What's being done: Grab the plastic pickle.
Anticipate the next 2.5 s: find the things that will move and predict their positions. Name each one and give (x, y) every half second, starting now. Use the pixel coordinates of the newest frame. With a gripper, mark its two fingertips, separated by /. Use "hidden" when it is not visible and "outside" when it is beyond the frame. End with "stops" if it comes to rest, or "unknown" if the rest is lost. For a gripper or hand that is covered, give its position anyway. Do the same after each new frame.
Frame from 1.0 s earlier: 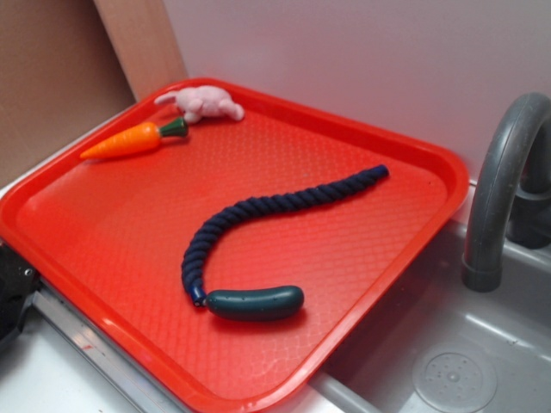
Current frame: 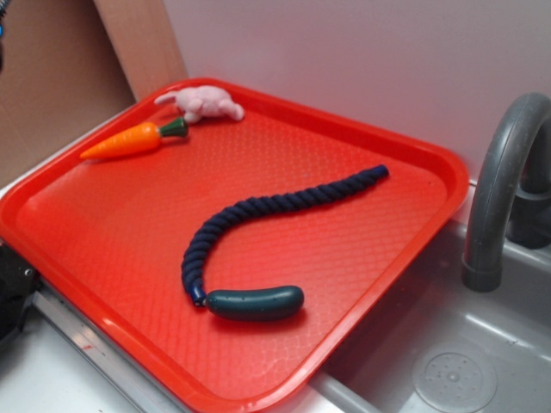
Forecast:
black robot gripper: outside (79, 78)/(15, 137) (119, 102)/(59, 157) (196, 211)/(127, 260) (231, 274)/(174, 332) (242, 303)/(201, 366)

